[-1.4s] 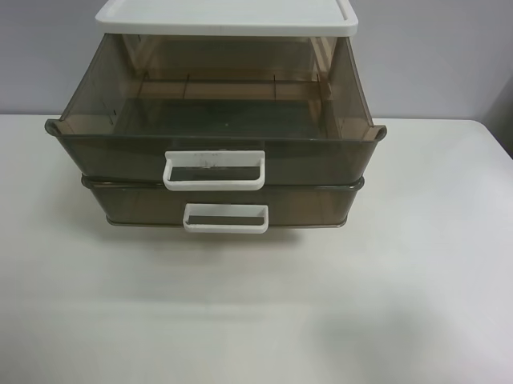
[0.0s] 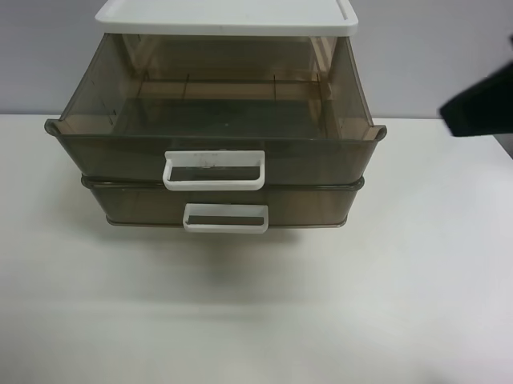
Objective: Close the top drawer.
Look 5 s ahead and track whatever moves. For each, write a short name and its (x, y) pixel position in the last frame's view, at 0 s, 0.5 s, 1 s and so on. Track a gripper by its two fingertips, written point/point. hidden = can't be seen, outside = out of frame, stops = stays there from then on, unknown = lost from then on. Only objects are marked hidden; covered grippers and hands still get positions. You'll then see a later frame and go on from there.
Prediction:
translucent brown drawer with white handle: (219, 110) (219, 110) (219, 108) (221, 96) (224, 77) (226, 66) (228, 60) stops
black robot gripper: (443, 114)/(451, 130) (253, 244)/(265, 253) (140, 314)/(155, 319) (146, 267)/(158, 271) (153, 187)/(163, 191) (167, 145)/(176, 150) (185, 121)/(193, 127) outside outside outside outside

